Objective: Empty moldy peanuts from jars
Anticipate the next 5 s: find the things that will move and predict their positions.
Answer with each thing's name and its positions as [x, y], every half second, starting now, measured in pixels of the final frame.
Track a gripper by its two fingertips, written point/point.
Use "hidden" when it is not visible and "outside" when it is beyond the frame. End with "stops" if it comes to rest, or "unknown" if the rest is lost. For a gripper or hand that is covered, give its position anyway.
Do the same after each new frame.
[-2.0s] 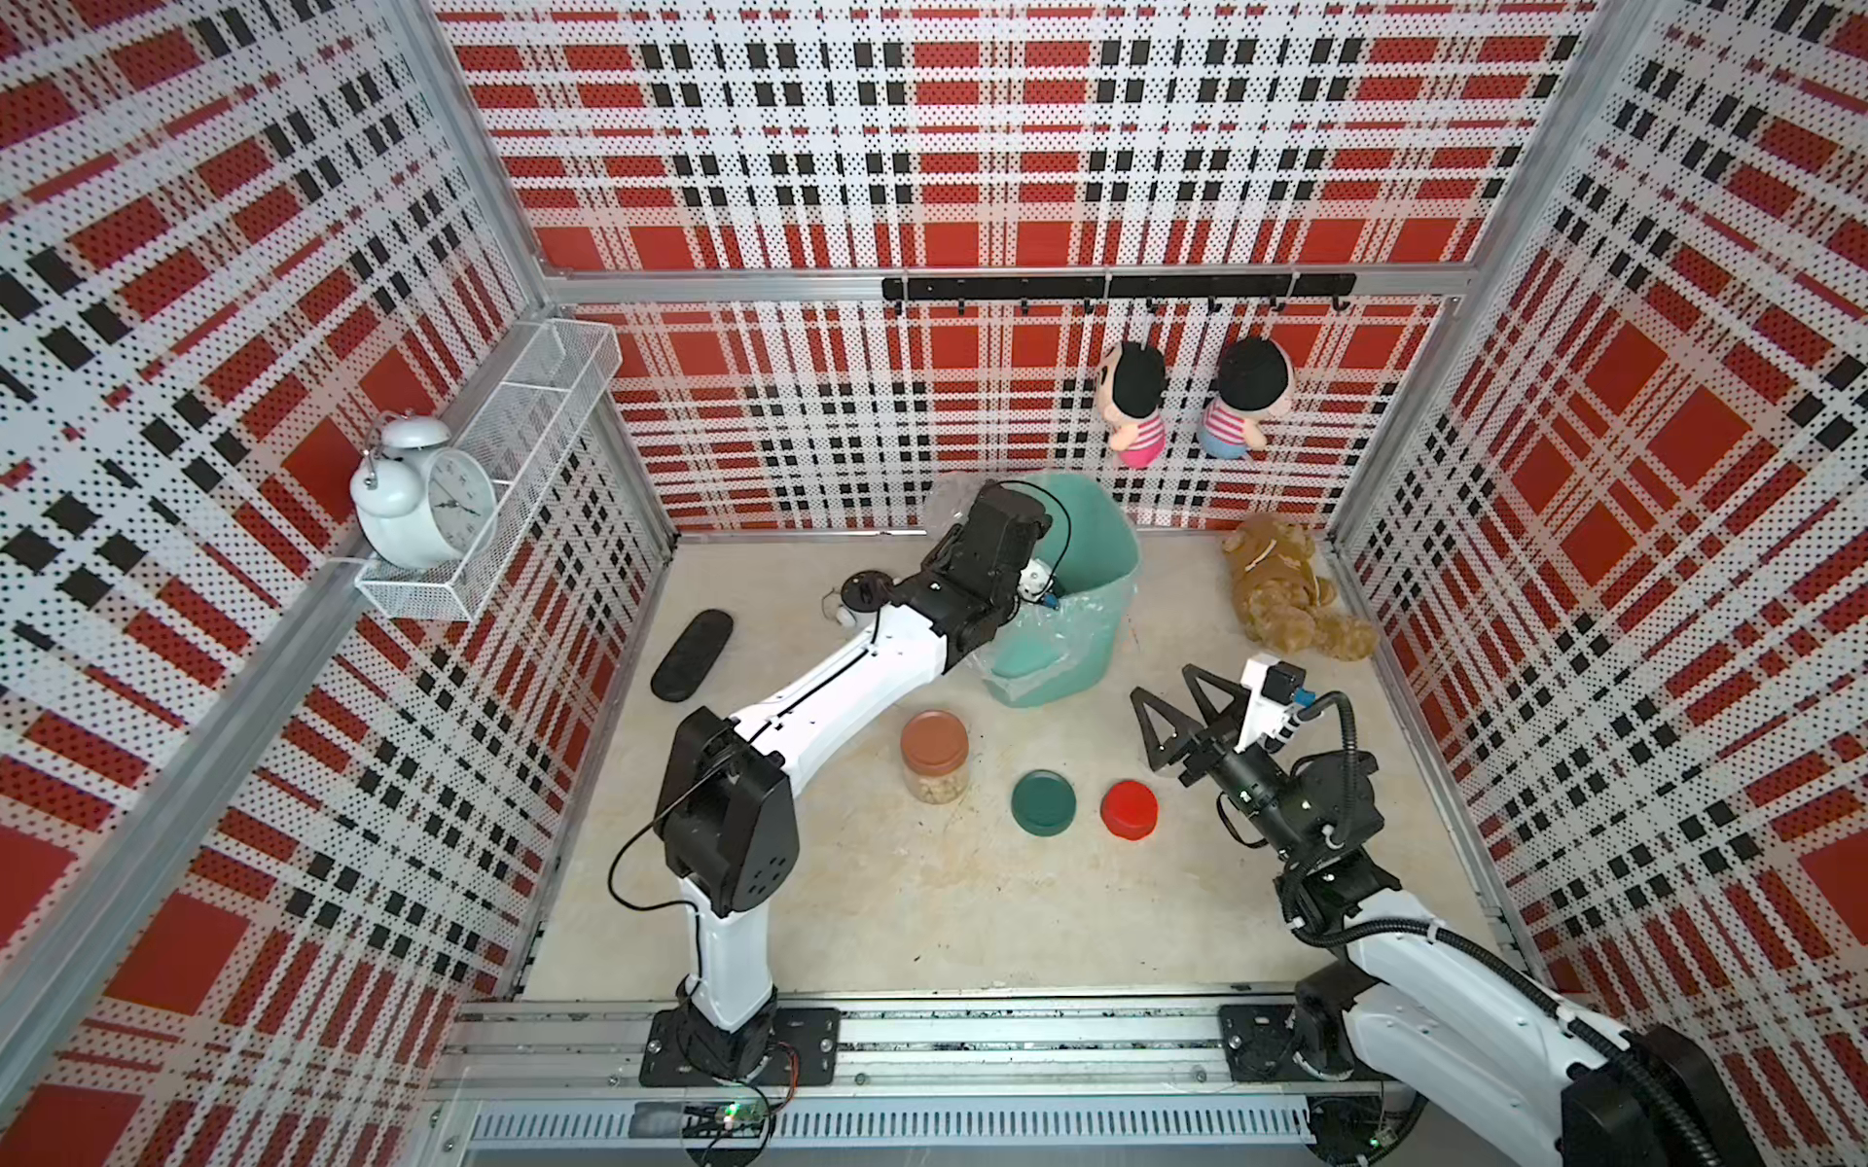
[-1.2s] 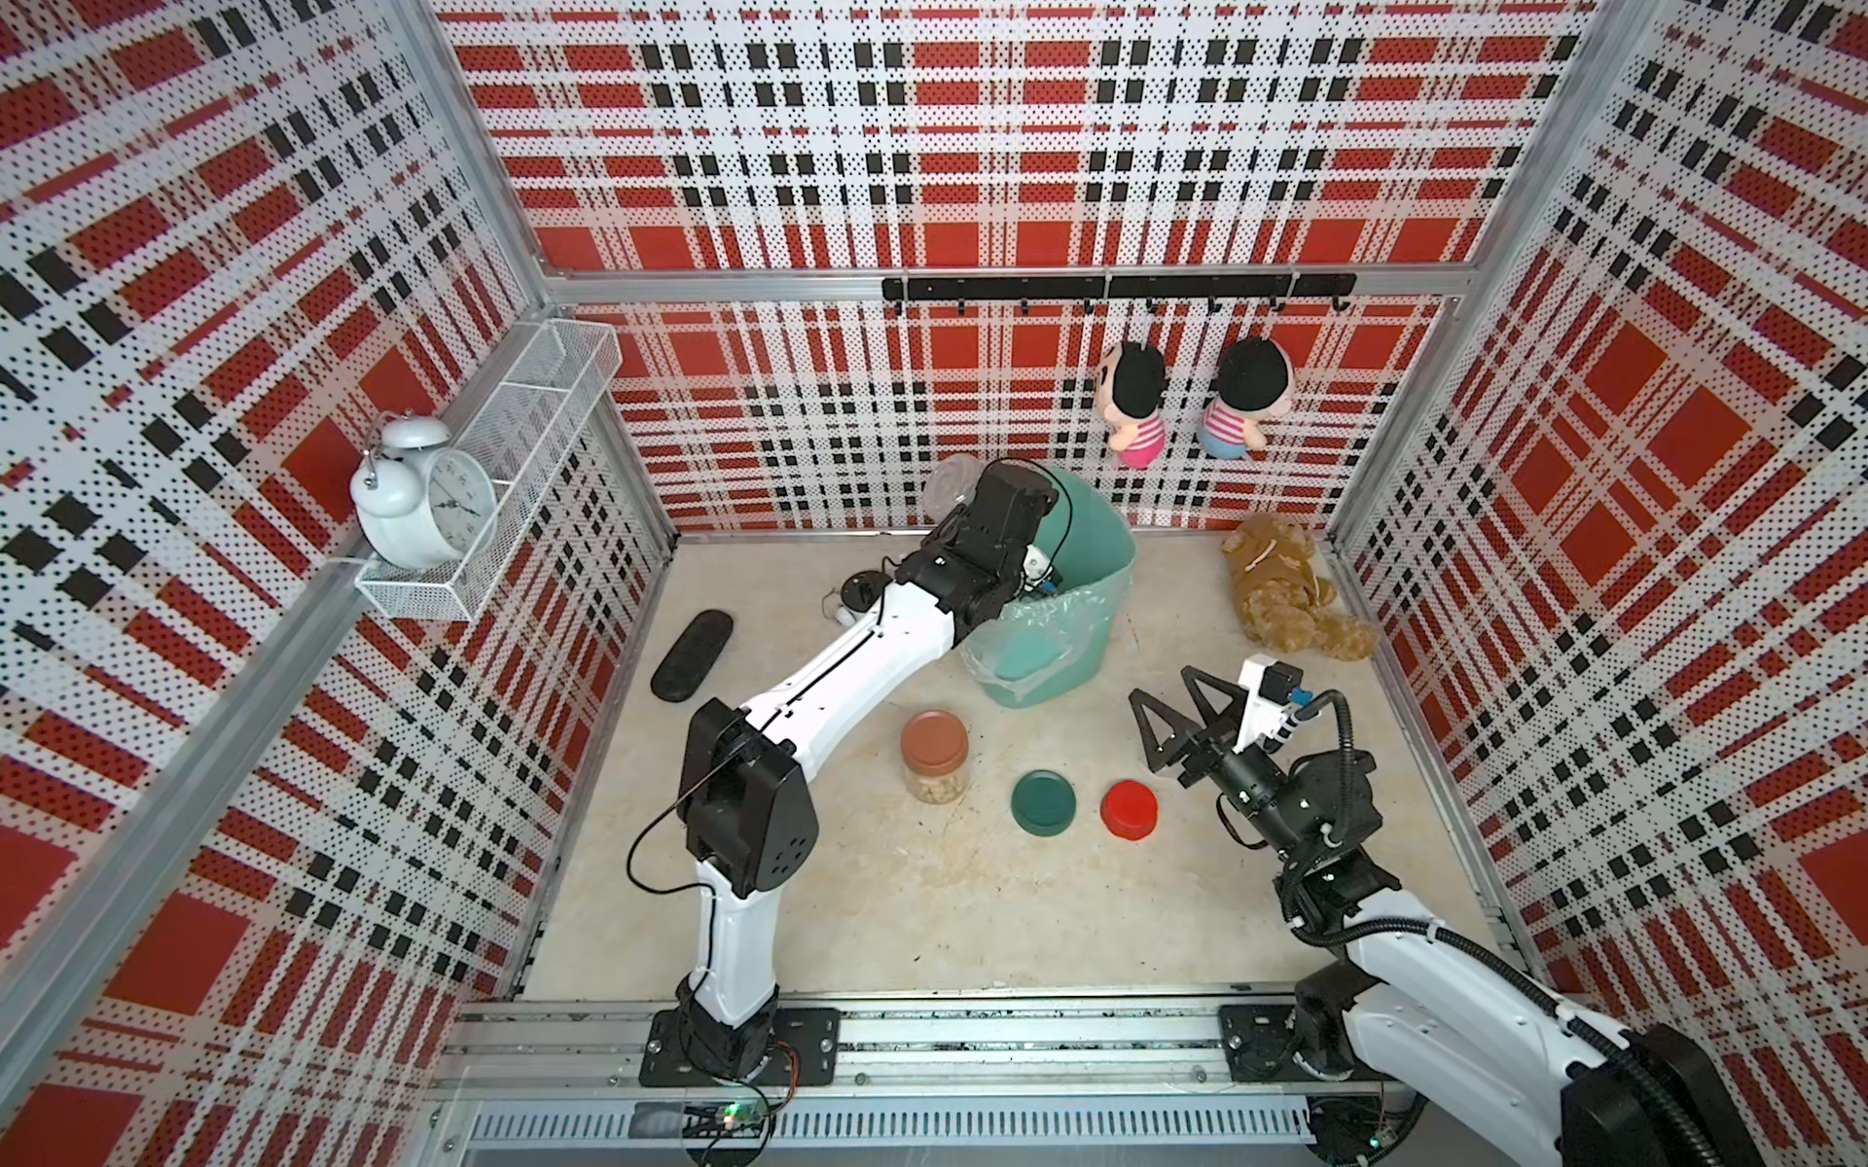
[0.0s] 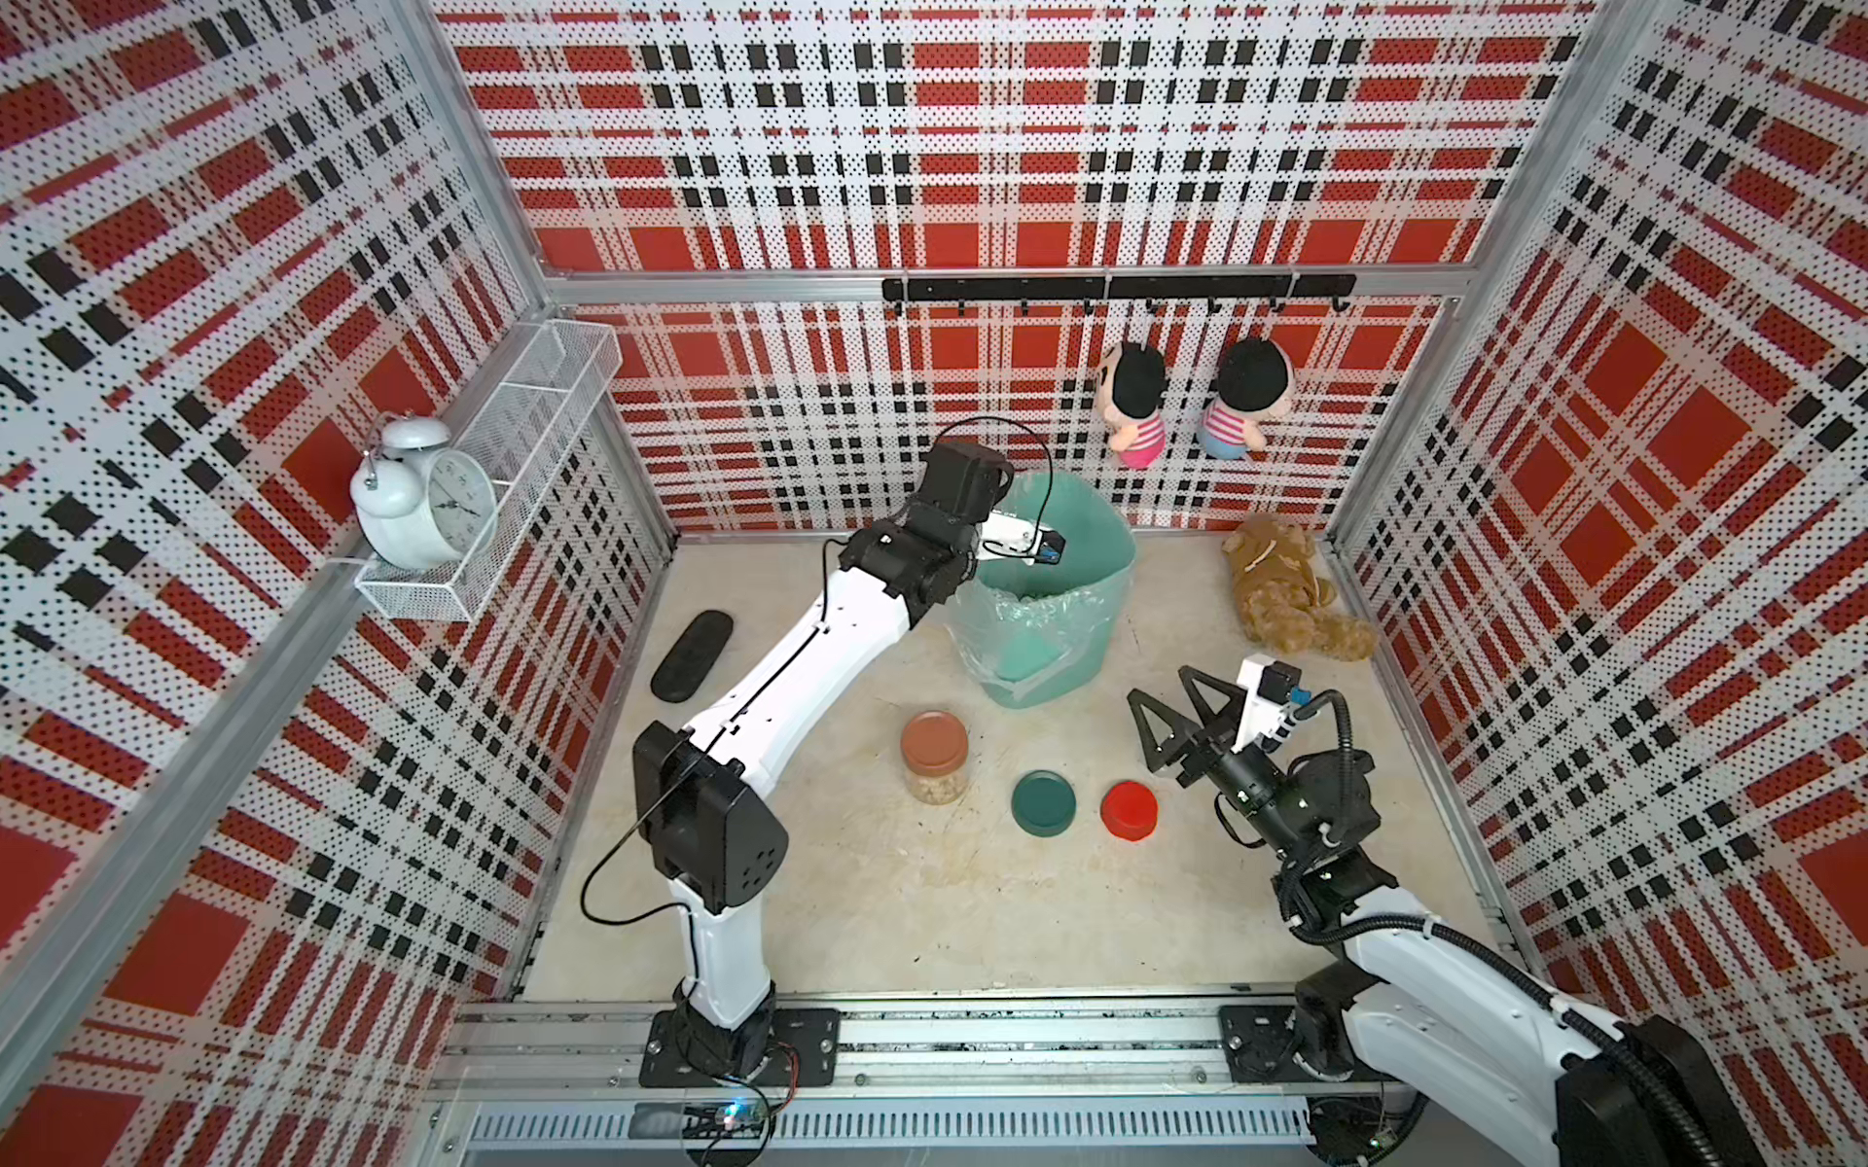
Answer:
empty clear jar: [975, 534] [977, 538] [985, 562] [991, 576] [990, 573] [989, 576] [994, 585] [995, 586] [995, 589] [1023, 605] [1047, 637]
robot's left gripper: [971, 468]/[955, 535] [957, 502]/[958, 573] [983, 543]/[987, 617] [992, 551]/[997, 625] [988, 540]/[995, 615] [985, 544]/[991, 620] [993, 554]/[998, 631] [998, 558]/[1001, 635] [989, 558]/[998, 643] [921, 569]/[947, 650] [851, 578]/[899, 647]
robot's right gripper: [1133, 692]/[1182, 671] [1115, 646]/[1157, 612] [1055, 618]/[1081, 594] [1017, 629]/[1040, 610] [1008, 618]/[1026, 602] [1026, 597]/[1057, 569] [1021, 592]/[1046, 572] [1017, 585]/[1025, 579] [1016, 590]/[1022, 586] [1044, 576]/[1051, 572] [1114, 633]/[1121, 626]

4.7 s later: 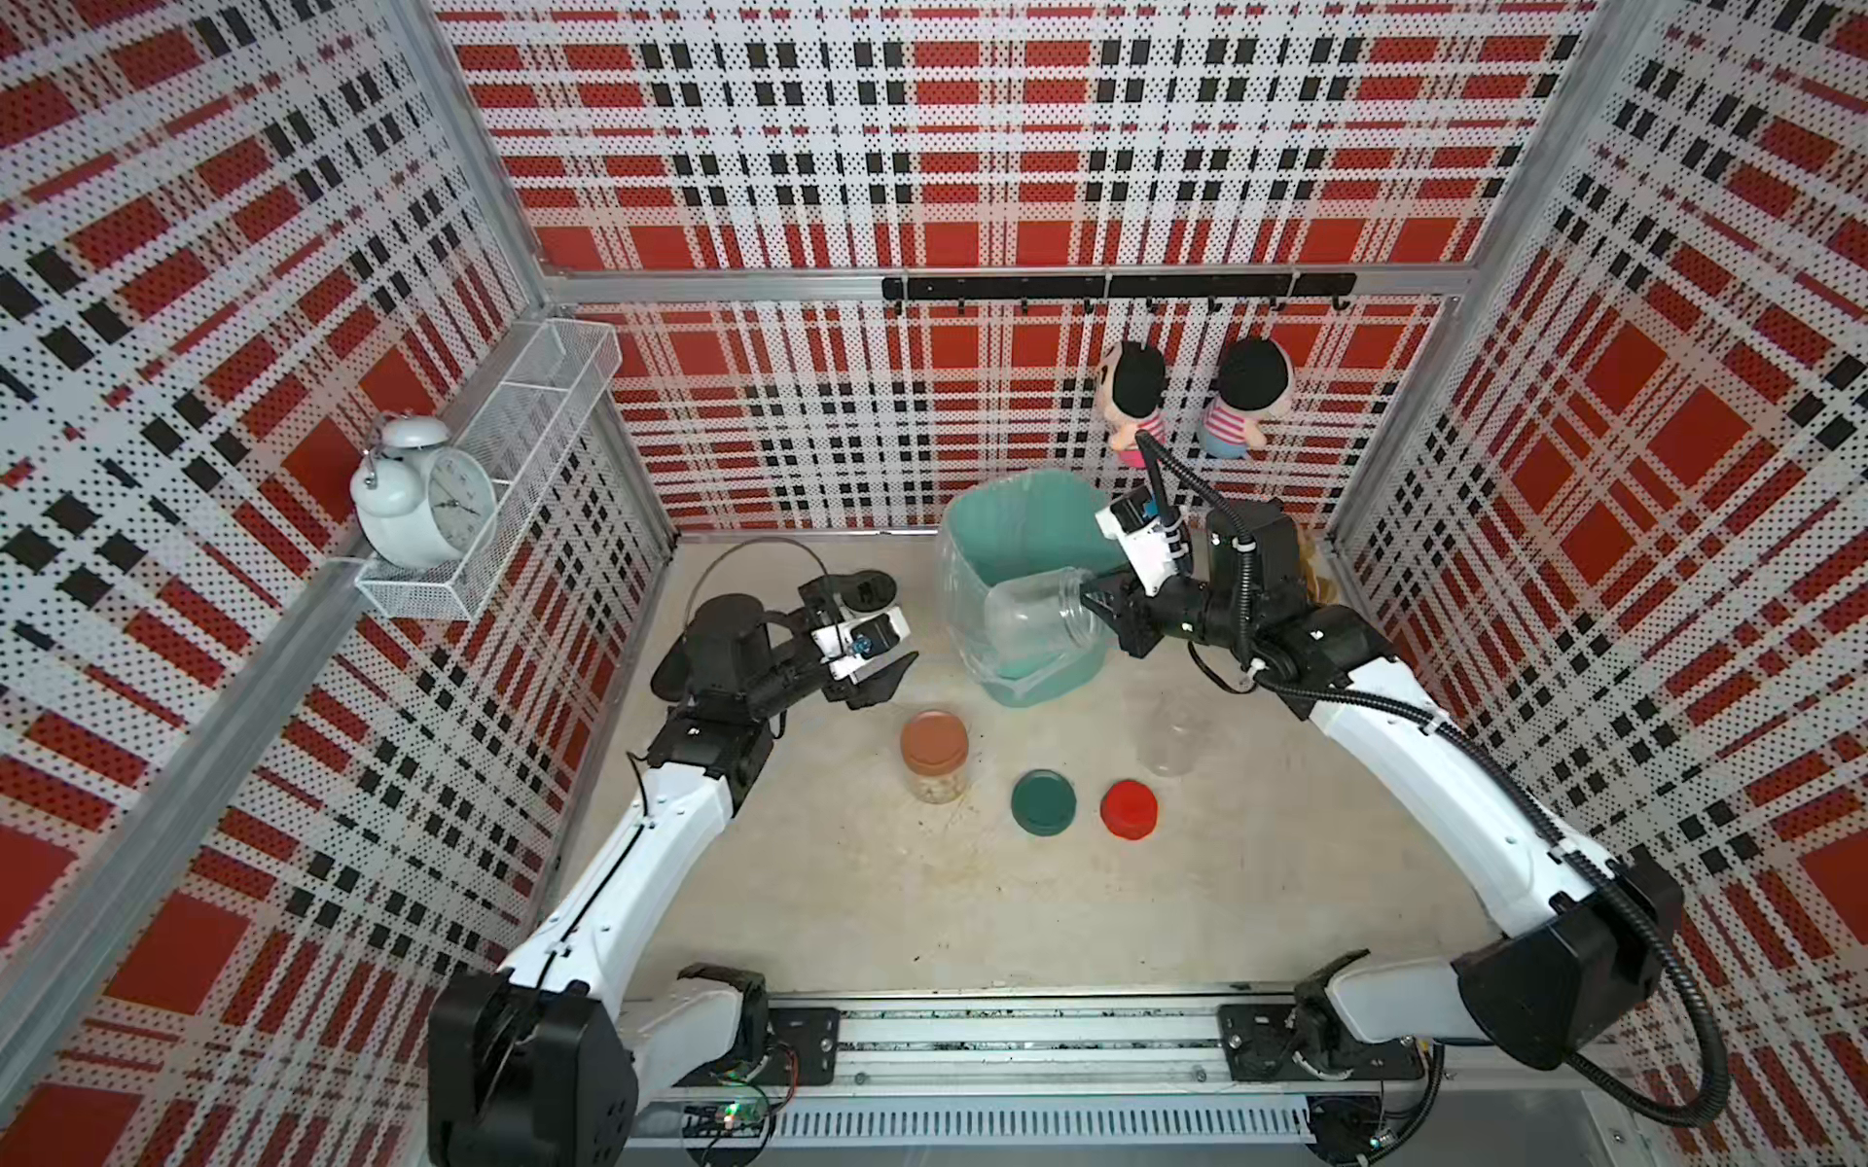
empty clear jar: [1036, 613] [1054, 653] [1071, 692] [1089, 732] [1085, 732] [1083, 732] [1083, 732] hidden hidden [1083, 732] hidden
robot's left gripper: [878, 579]/[916, 655] [844, 587]/[896, 649] [831, 587]/[890, 641] [821, 586]/[882, 638] [818, 585]/[879, 636] [815, 584]/[878, 635] [795, 584]/[861, 627] [727, 595]/[803, 614] [706, 607]/[782, 617] stops
robot's right gripper: [1073, 592]/[1080, 586] [1125, 668]/[1133, 660] [1108, 686]/[1114, 677] [1098, 695]/[1103, 687] [1094, 701]/[1098, 693] [1090, 709]/[1104, 681] [1076, 674]/[1123, 610] [945, 761]/[990, 690] [899, 760]/[946, 699] [898, 758]/[948, 703] [901, 765]/[944, 717]

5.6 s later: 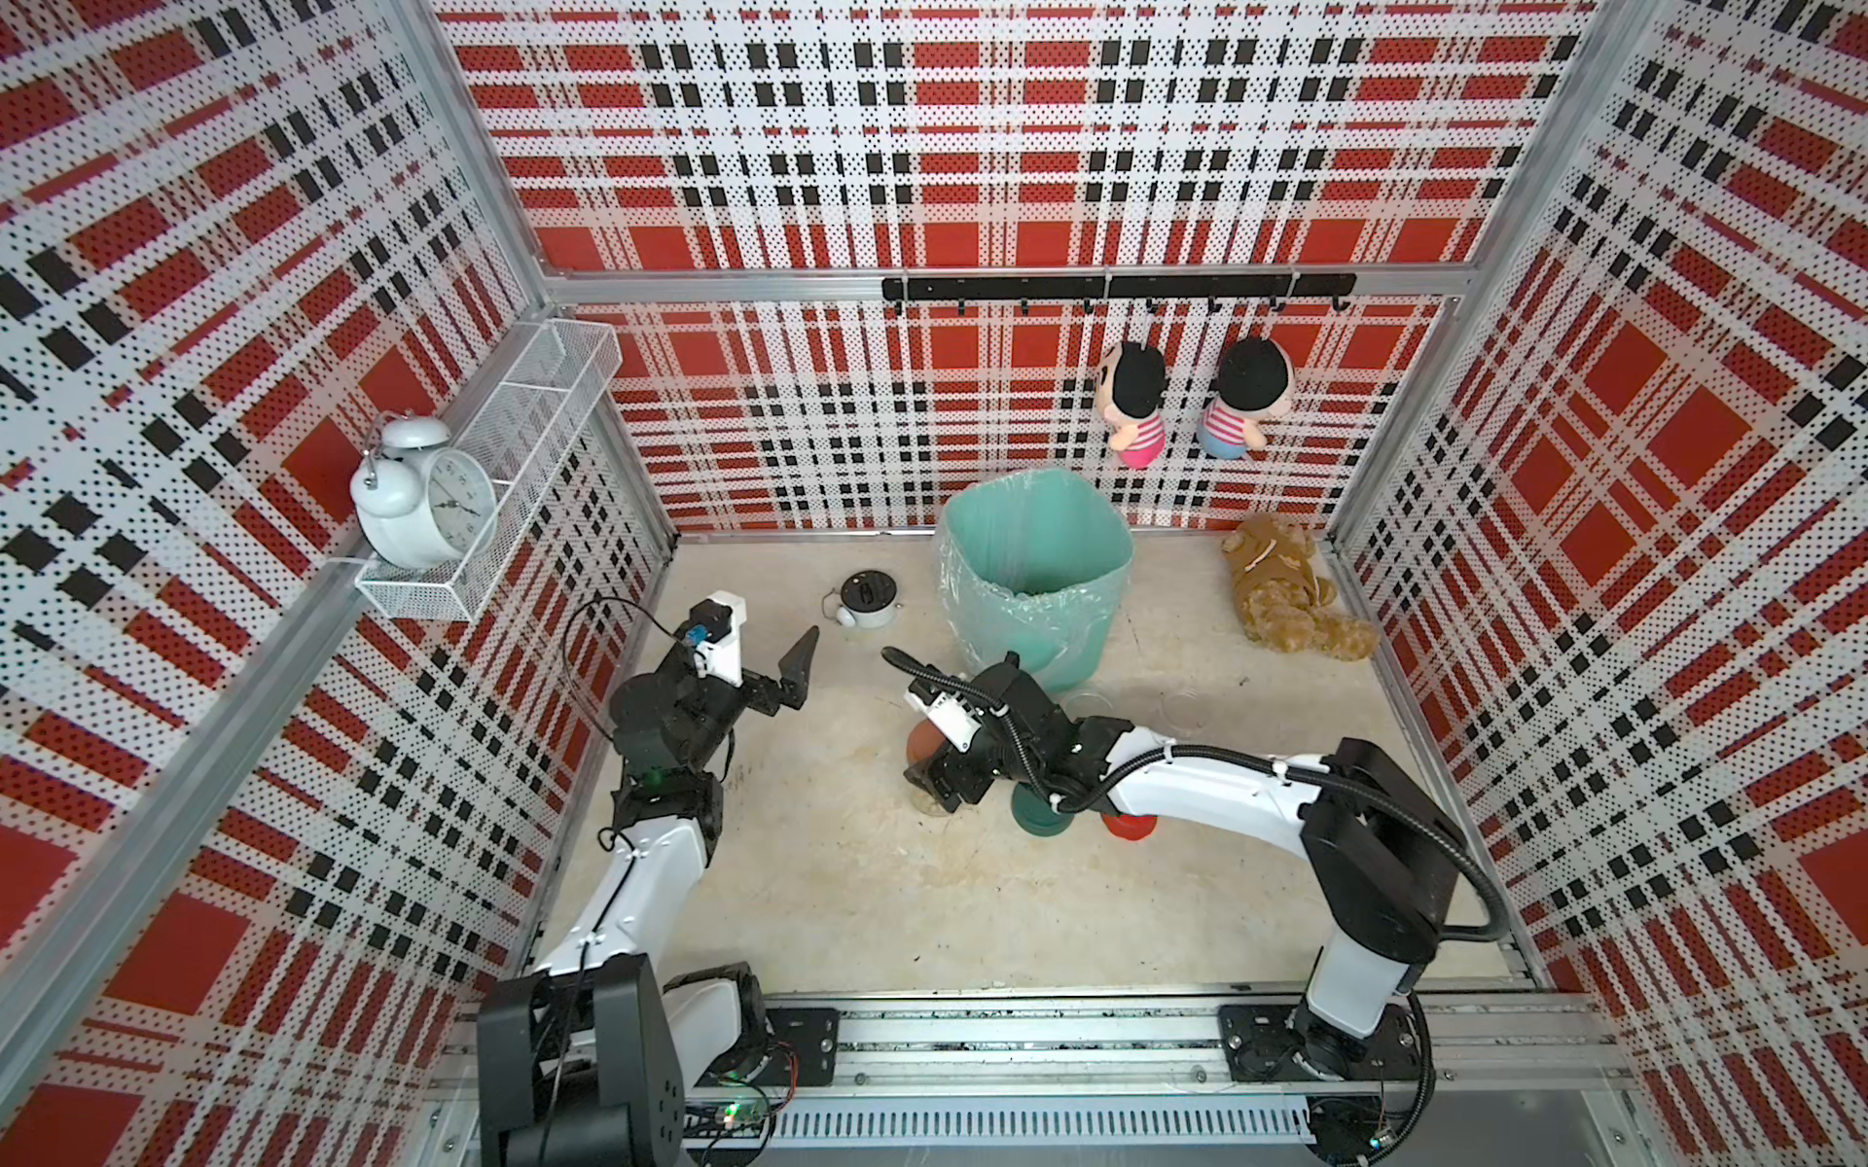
clear jar of peanuts: [940, 761] [963, 706] [986, 650] [990, 626] [982, 627] [975, 639] stops
brown jar lid: [940, 744] [965, 684] [991, 625] [999, 600] [994, 600] [986, 610] [986, 610] [986, 610] [982, 616] [973, 621] [967, 614]
robot's left gripper: [747, 605]/[817, 632] [826, 602]/[884, 660] [918, 599]/[967, 667] [953, 609]/[999, 674] [959, 602]/[1005, 667] [968, 607]/[1012, 671] [974, 612]/[1011, 669] [972, 610]/[1011, 669] [974, 618]/[1006, 682] [967, 619]/[998, 680] [960, 615]/[994, 672]
robot's right gripper: [909, 771]/[949, 721] [963, 682]/[1007, 622] [969, 639]/[1014, 573] [966, 630]/[1007, 565] [957, 638]/[993, 575] [953, 647]/[984, 585] [953, 649]/[982, 588] [957, 644]/[986, 585] [967, 664]/[979, 596] [967, 675]/[977, 597] [975, 625]/[1010, 565]

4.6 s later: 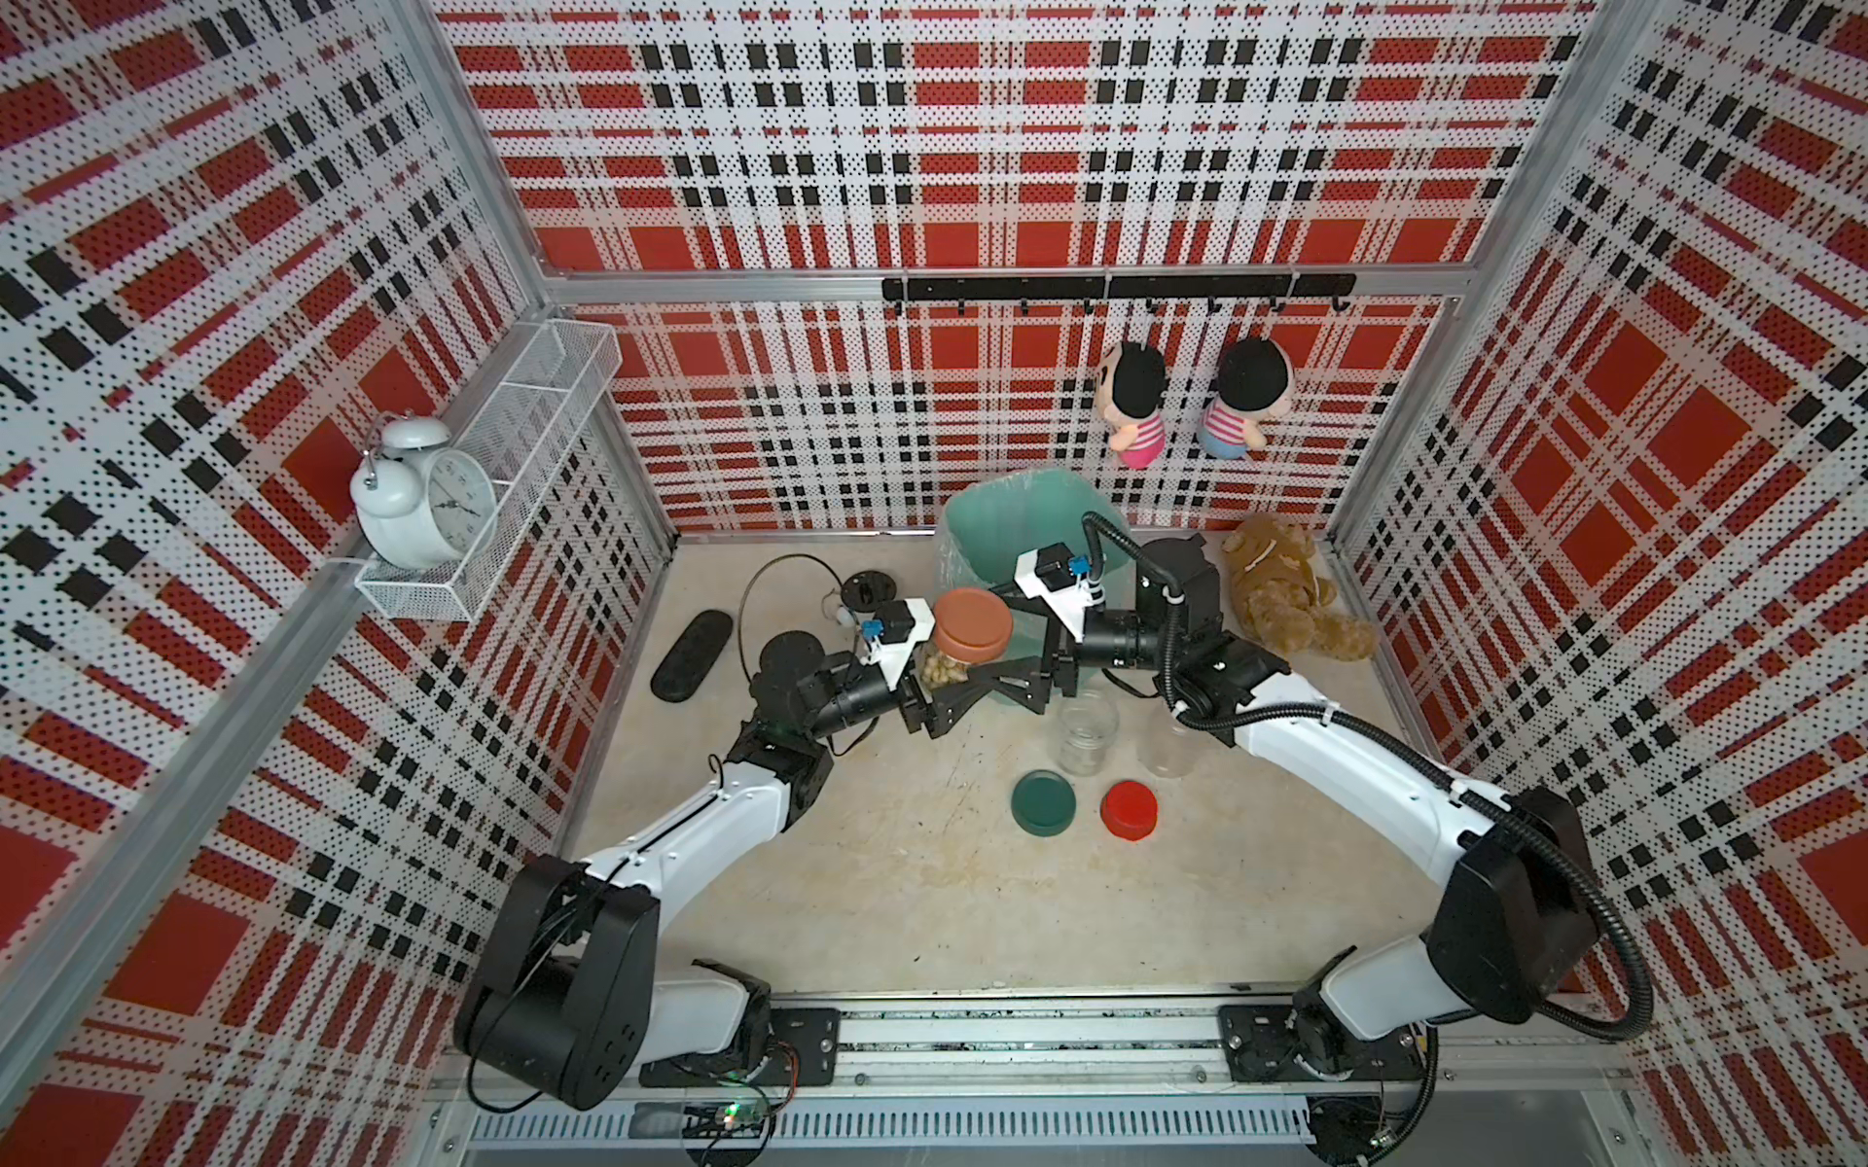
robot's right gripper: [970, 671]/[986, 597] [970, 625]/[1008, 568] [946, 639]/[987, 582] [939, 635]/[977, 584] [940, 642]/[971, 588] [974, 655]/[966, 587] [991, 678]/[985, 601] [981, 638]/[1017, 573] [944, 642]/[991, 589] [939, 635]/[978, 589] [952, 645]/[978, 588]

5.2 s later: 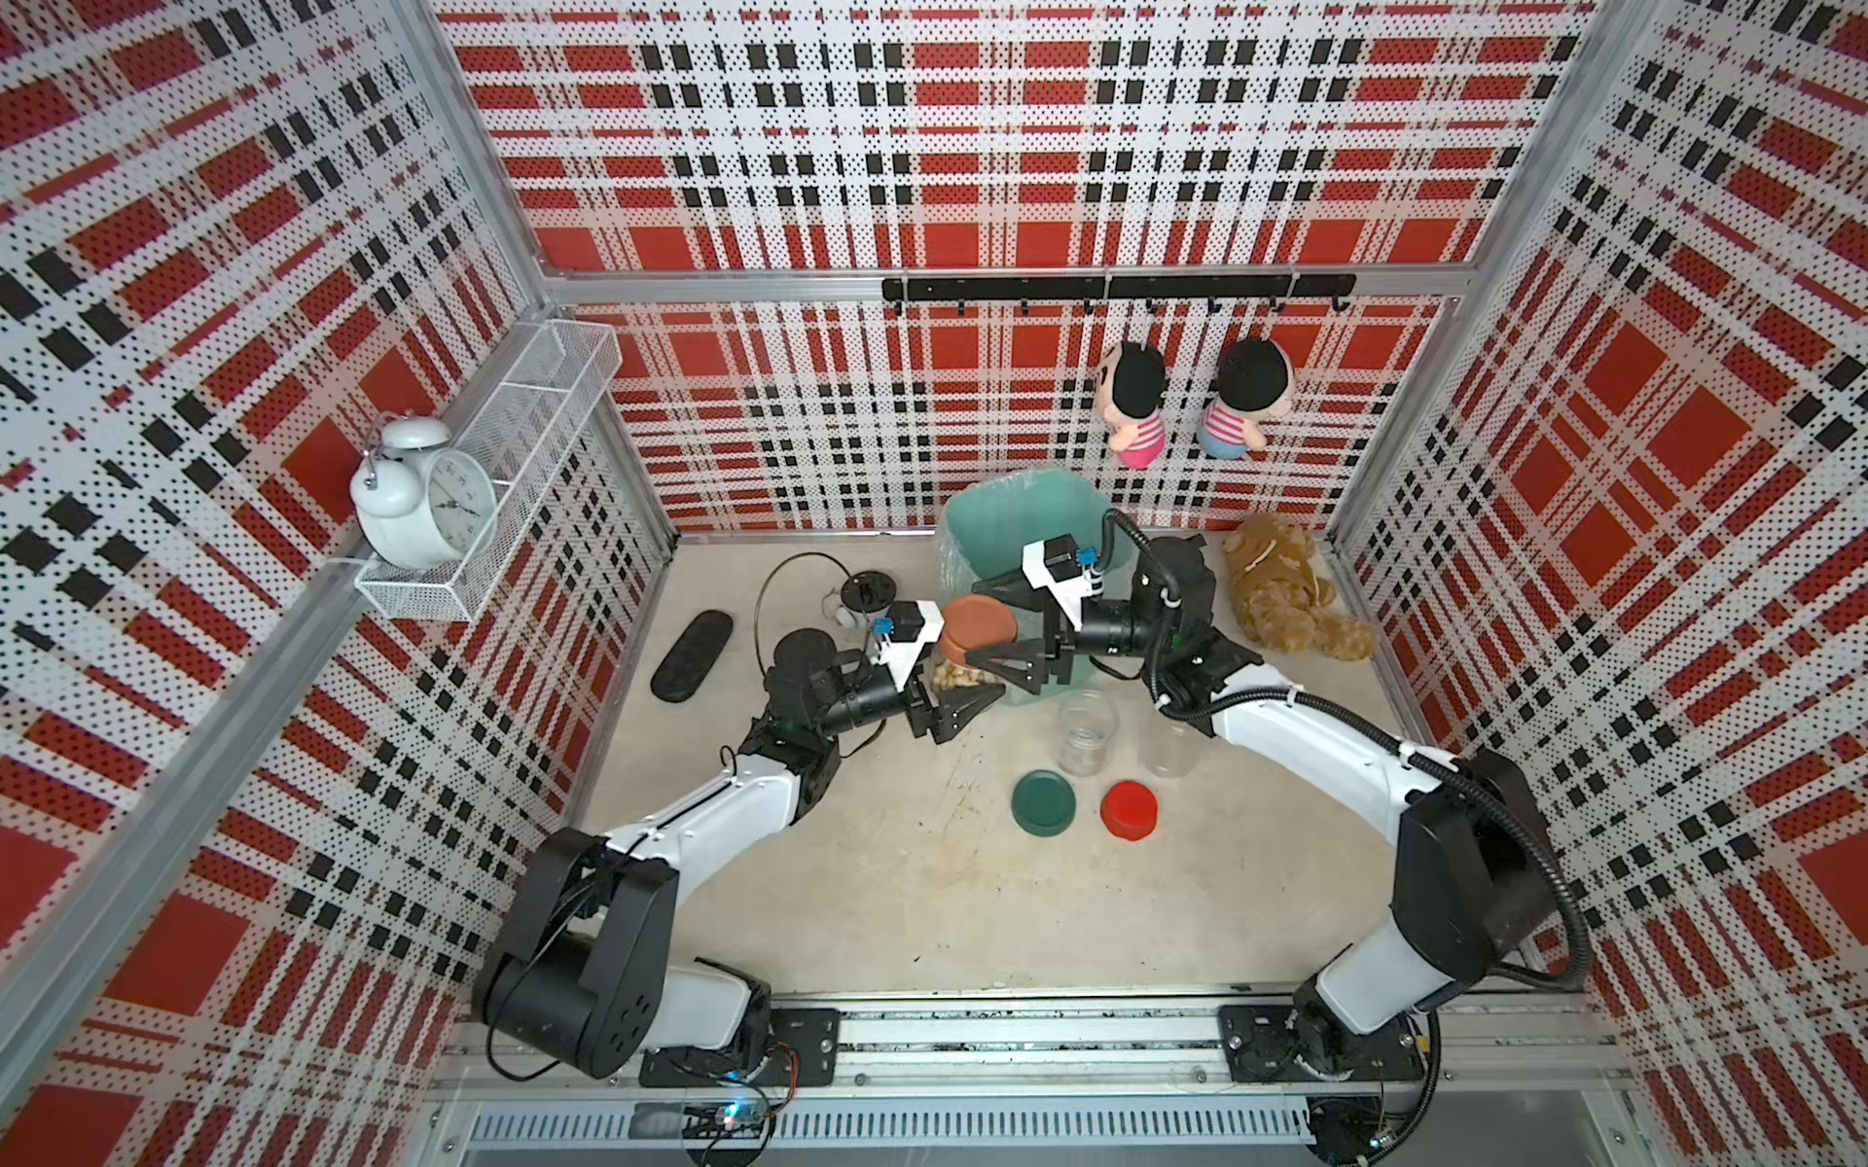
robot's right gripper: [970, 654]/[976, 591] [987, 663]/[968, 585] [997, 629]/[1014, 557] [953, 640]/[992, 584] [926, 633]/[976, 584] [925, 641]/[977, 593] [923, 637]/[971, 593] [939, 645]/[969, 593] [988, 667]/[976, 605] [1027, 652]/[995, 589] [991, 597]/[1003, 528]

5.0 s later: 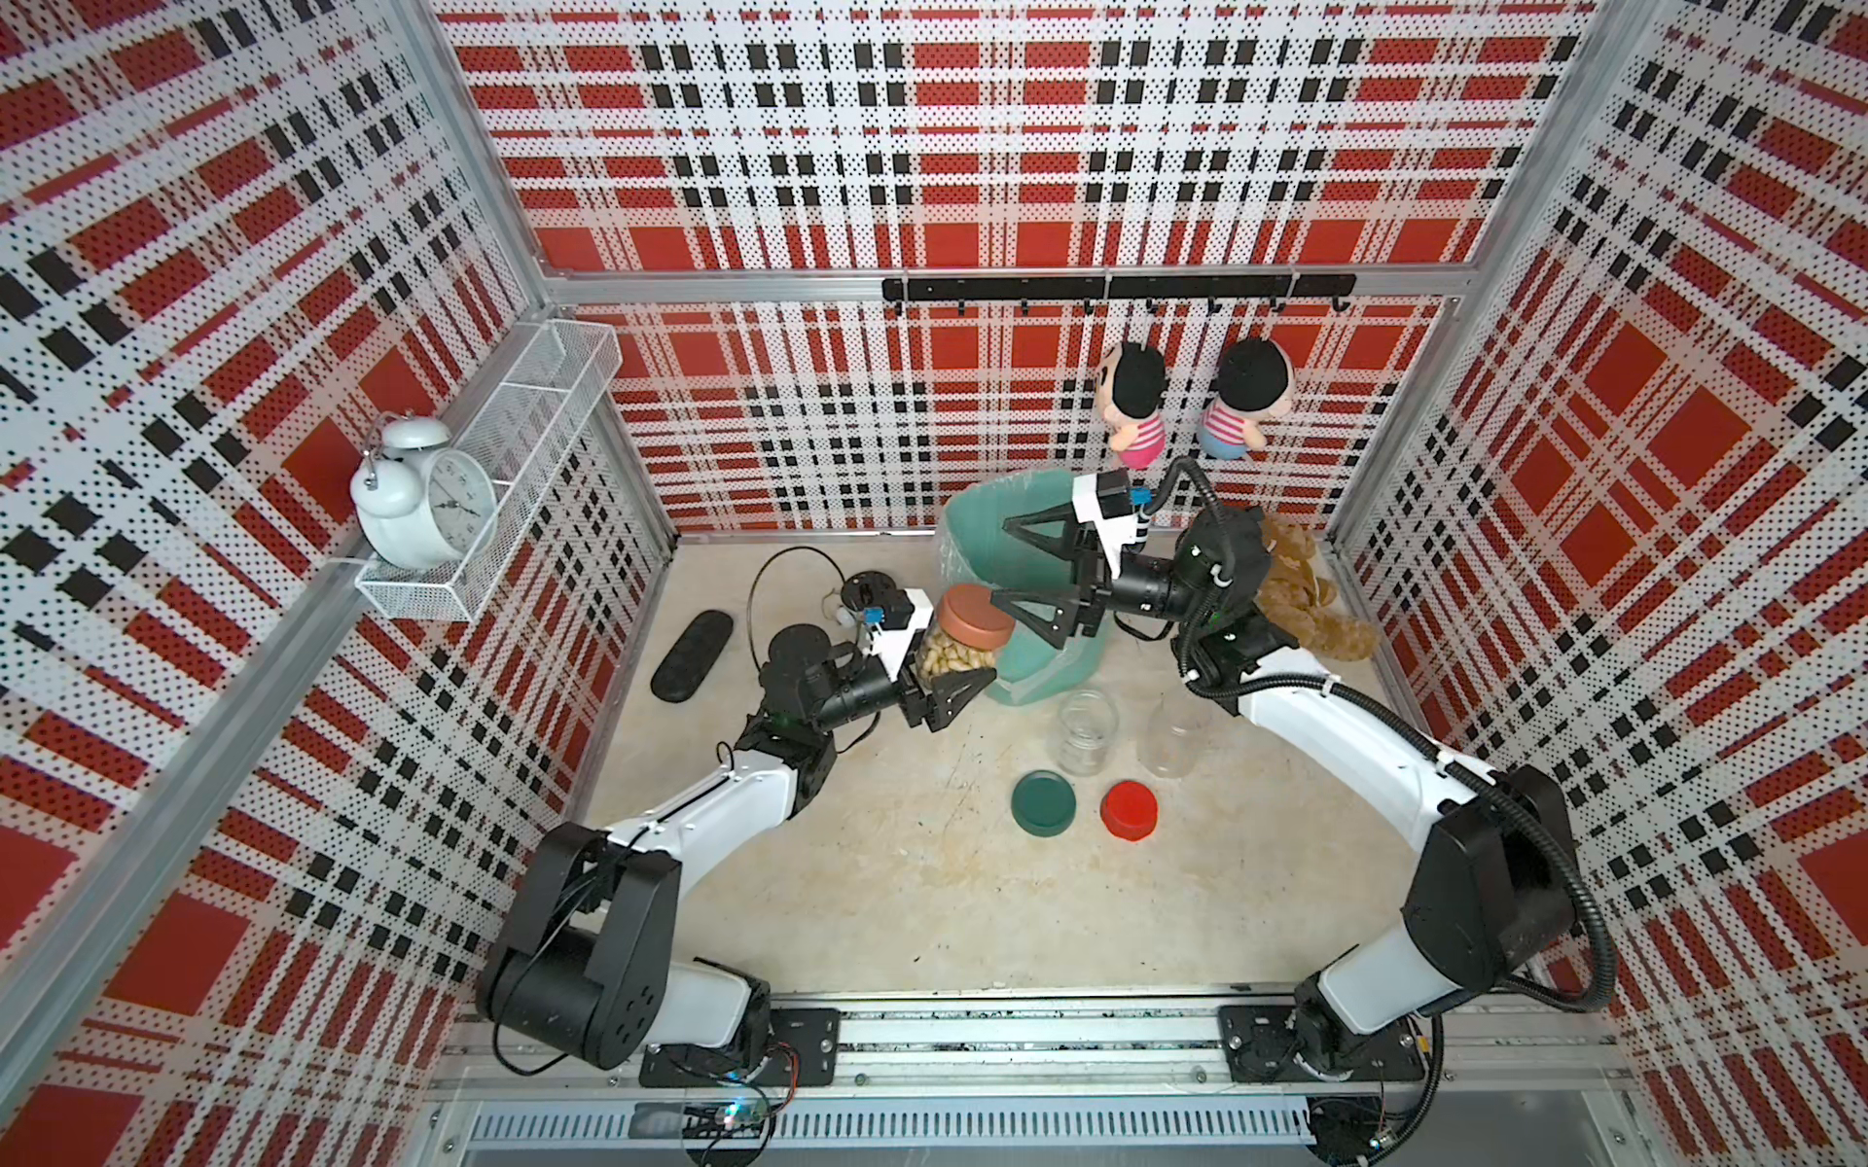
clear jar of peanuts: [960, 639] [960, 636] [960, 636] [960, 636] [963, 638] [968, 643] [941, 629] [878, 598] [856, 598] [838, 599] [838, 601]
brown jar lid: [975, 616] [975, 610] [975, 610] [975, 610] [978, 611] [996, 610] [1023, 609] [1011, 702] [973, 758] [943, 802] [943, 802]
robot's left gripper: [962, 622]/[994, 673] [960, 620]/[993, 670] [960, 620]/[994, 670] [960, 620]/[994, 670] [961, 621]/[994, 671] [964, 623]/[996, 676] [946, 613]/[981, 662] [866, 575]/[914, 613] [833, 573]/[886, 606] stops
robot's right gripper: [991, 597]/[1003, 528] [954, 625]/[998, 579] [948, 623]/[996, 585] [944, 622]/[985, 588] [949, 628]/[981, 590] [986, 633]/[991, 575] [1019, 627]/[1033, 567] [984, 747]/[1008, 682] [935, 832]/[957, 774] [920, 836]/[948, 771] [919, 822]/[949, 755]

